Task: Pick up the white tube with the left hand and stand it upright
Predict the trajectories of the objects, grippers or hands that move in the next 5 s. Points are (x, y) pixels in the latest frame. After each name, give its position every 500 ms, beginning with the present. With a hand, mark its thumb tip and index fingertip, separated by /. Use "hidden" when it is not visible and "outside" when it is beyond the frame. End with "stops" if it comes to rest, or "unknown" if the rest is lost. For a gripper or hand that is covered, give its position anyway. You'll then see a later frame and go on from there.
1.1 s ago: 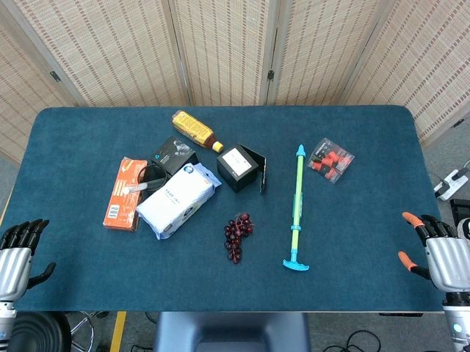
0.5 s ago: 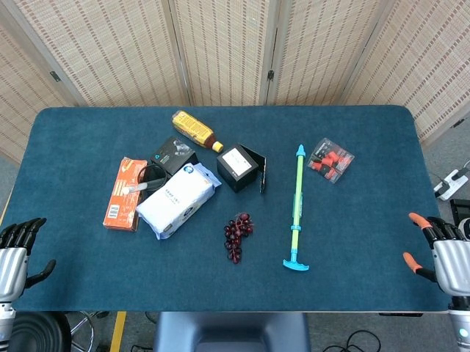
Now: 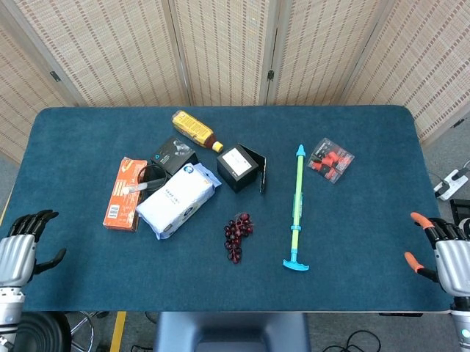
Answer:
white tube: (143, 186) (143, 186) (143, 186) (143, 186) (142, 186) (142, 185) (142, 185) (142, 181) (138, 173) (133, 163) (132, 163)
left robot hand: (65, 249)/(58, 213) (88, 216)/(82, 186) (120, 202)/(117, 177) (141, 196)/(137, 175) (140, 192)/(138, 177) (140, 191)/(137, 180) (141, 191)/(138, 181) (140, 187)/(138, 175) (137, 177)/(134, 164) (131, 167)/(130, 153) (130, 167)/(129, 153)
right robot hand: (406, 254)/(412, 213) (402, 257)/(405, 219) (392, 257)/(393, 222) (386, 259)/(386, 224) (387, 258)/(386, 224) (387, 257)/(386, 223) (388, 257)/(389, 223) (390, 257)/(391, 223) (392, 258)/(393, 224) (396, 260)/(398, 226) (398, 262)/(401, 228)

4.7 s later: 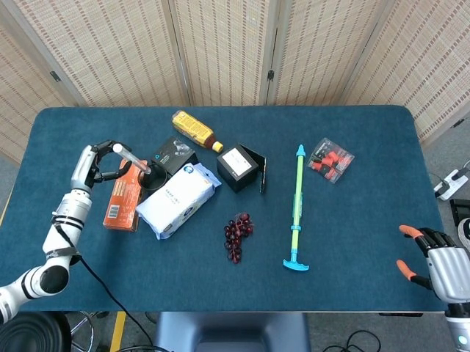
white tube: (132, 159) (132, 166) (135, 162) (131, 159) (125, 157) (126, 155) (124, 155) (126, 155) (129, 157) (135, 164) (143, 173)
left robot hand: (130, 163)/(129, 150) (130, 169)/(129, 155) (131, 164)/(132, 152) (128, 162)/(128, 150) (123, 161)/(122, 148) (124, 158)/(124, 147) (123, 159)/(120, 145) (124, 158)/(124, 146) (127, 160)/(124, 147) (134, 167)/(128, 152) (142, 176)/(138, 160)

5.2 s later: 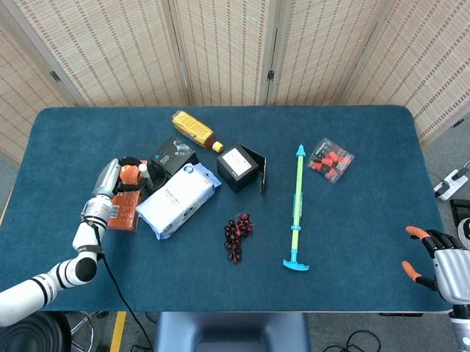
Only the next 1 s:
white tube: (146, 177) (162, 180) (161, 180)
left robot hand: (145, 180)/(142, 164) (125, 175)/(115, 139) (67, 201)/(59, 170)
right robot hand: (403, 263)/(407, 228) (405, 260)/(408, 226) (396, 249)/(397, 213)

